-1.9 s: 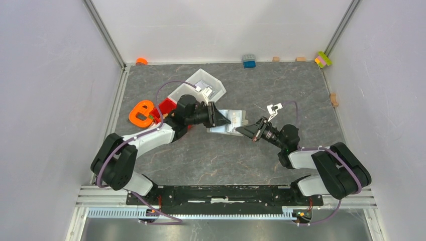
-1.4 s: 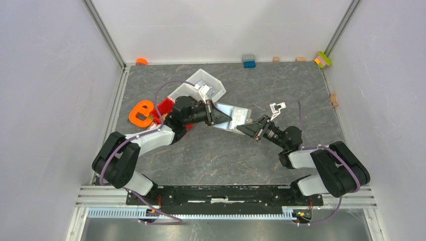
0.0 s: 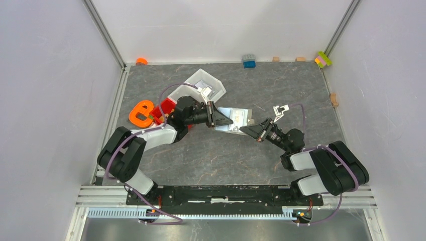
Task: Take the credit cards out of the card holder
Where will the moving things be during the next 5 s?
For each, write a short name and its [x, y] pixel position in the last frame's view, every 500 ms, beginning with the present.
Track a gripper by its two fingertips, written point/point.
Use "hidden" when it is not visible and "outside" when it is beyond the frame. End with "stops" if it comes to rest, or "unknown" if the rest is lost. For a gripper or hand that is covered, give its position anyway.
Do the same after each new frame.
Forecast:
card holder with clear sleeves: [233, 120] [235, 120] [236, 122] [221, 135] [218, 139] stops
white credit card: [237, 120] [234, 120] [223, 113] [217, 110] [219, 111] [223, 113] [230, 117] [234, 120] [230, 121] [225, 129] [223, 136]
robot's left gripper: [232, 122]/[233, 122] [229, 120]/[229, 120] [219, 115]/[219, 115] [213, 112]/[213, 112] [213, 112]/[213, 112] [219, 115]/[219, 115] [229, 121]/[229, 121] [229, 121]/[229, 121] [226, 120]/[228, 121] [218, 116]/[221, 117] [213, 117]/[217, 117]
robot's right gripper: [240, 128]/[240, 128] [242, 128]/[242, 128] [244, 128]/[244, 128] [227, 134]/[228, 134] [231, 131]/[238, 128] [235, 130]/[239, 125] [238, 128]/[239, 125] [236, 128]/[236, 128] [236, 129]/[236, 129] [234, 127]/[234, 127] [232, 126]/[236, 125]

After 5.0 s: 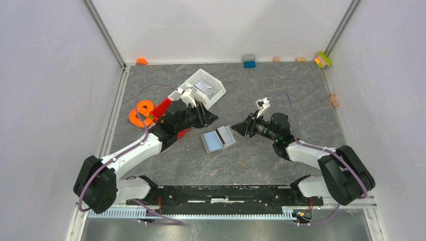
white credit card: [223, 136] [223, 136] [223, 136] hidden hidden hidden [228, 127] [229, 124] [225, 115] [212, 96] [208, 87]
robot's left gripper: [213, 117]/[217, 117] [204, 125]/[213, 124] [200, 132]/[210, 132] [199, 132]/[208, 132] [200, 133]/[209, 133] [203, 134]/[209, 134] [203, 134]/[209, 135] [203, 131]/[208, 131] [202, 129]/[208, 129] [202, 128]/[207, 128] [199, 127]/[205, 127]
robot's right gripper: [232, 127]/[236, 125] [223, 134]/[236, 128] [215, 137]/[229, 128] [219, 138]/[230, 130] [221, 137]/[229, 131] [225, 134]/[228, 132] [229, 128]/[229, 128] [234, 125]/[234, 125] [228, 114]/[228, 114] [215, 94]/[215, 94] [210, 84]/[210, 84]

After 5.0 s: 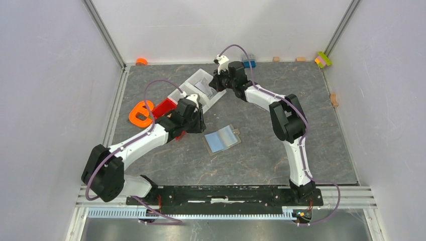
card holder with clear sleeves: [222, 140] [222, 140] [222, 140] [221, 140] [221, 140] [221, 139] [223, 137] [226, 134] [231, 126] [230, 126] [228, 124]
robot's left gripper: [199, 127]/[205, 127] [198, 125]/[204, 125] [198, 125]/[205, 125] [202, 131]/[209, 131] [210, 135]/[213, 135] [214, 137]/[214, 137] [214, 136]/[215, 136] [204, 125]/[217, 126] [215, 126]/[225, 129] [224, 127]/[224, 128] [222, 125]/[222, 126]
robot's right gripper: [210, 84]/[210, 84] [206, 86]/[208, 84] [214, 90]/[220, 87] [231, 129]/[245, 124] [229, 136]/[242, 131] [226, 139]/[233, 137] [227, 139]/[227, 139] [237, 134]/[237, 134] [243, 129]/[243, 129] stops

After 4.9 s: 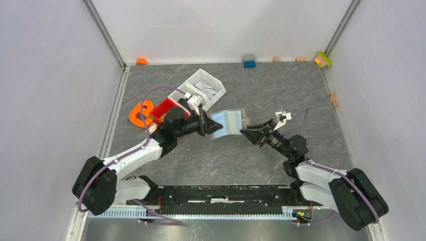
card holder with clear sleeves: [228, 124] [230, 125] [228, 127] [225, 130] [223, 130] [221, 131] [219, 131] [220, 131] [225, 130] [229, 129] [230, 128]
robot's right gripper: [241, 129]/[243, 127] [237, 132]/[238, 131] [232, 134]/[233, 134] [228, 139]/[229, 137] [234, 132]/[236, 129] [231, 131]/[231, 131] [227, 135]/[227, 135] [227, 134]/[227, 134] [227, 136]/[229, 133] [226, 138]/[235, 130] [236, 128]/[236, 128]

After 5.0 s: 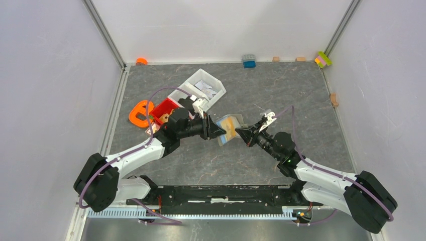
robot's left gripper: [223, 130]/[226, 132] [224, 130]/[226, 131] [224, 132]/[225, 132] [225, 133]/[225, 133] [226, 132]/[227, 132] [222, 130]/[222, 130] [216, 128]/[217, 128] [219, 128]/[225, 130] [223, 130]/[224, 130] [223, 130]/[226, 130] [222, 127]/[231, 131]
robot's right gripper: [236, 128]/[236, 128] [236, 129]/[236, 129] [229, 132]/[229, 132] [226, 134]/[226, 134] [226, 132]/[226, 132] [231, 131]/[231, 131] [233, 131]/[233, 131] [233, 132]/[233, 132] [232, 133]/[232, 133] [231, 135]/[231, 135] [234, 131]/[234, 131]

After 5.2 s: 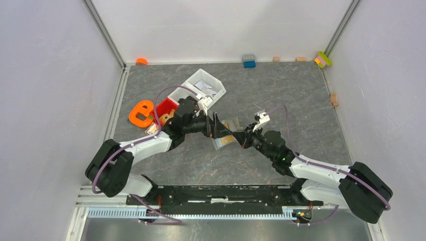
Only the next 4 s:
card holder with clear sleeves: [226, 133] [231, 128] [231, 127] [230, 127] [230, 127] [233, 127] stops
orange credit card: [225, 133] [228, 129] [226, 128] [225, 128] [226, 128] [228, 128] [230, 128] [231, 128] [235, 128]
robot's left gripper: [224, 129]/[232, 133] [226, 130]/[229, 131] [226, 128]/[226, 129] [221, 128]/[222, 128] [225, 128]/[225, 128] [226, 128]/[227, 128] stops
robot's right gripper: [233, 132]/[233, 132] [238, 128]/[238, 128] [241, 128]/[242, 128] [240, 127]/[246, 124] [230, 134]/[232, 131] [236, 127]/[238, 124] [235, 129]/[237, 126] stops

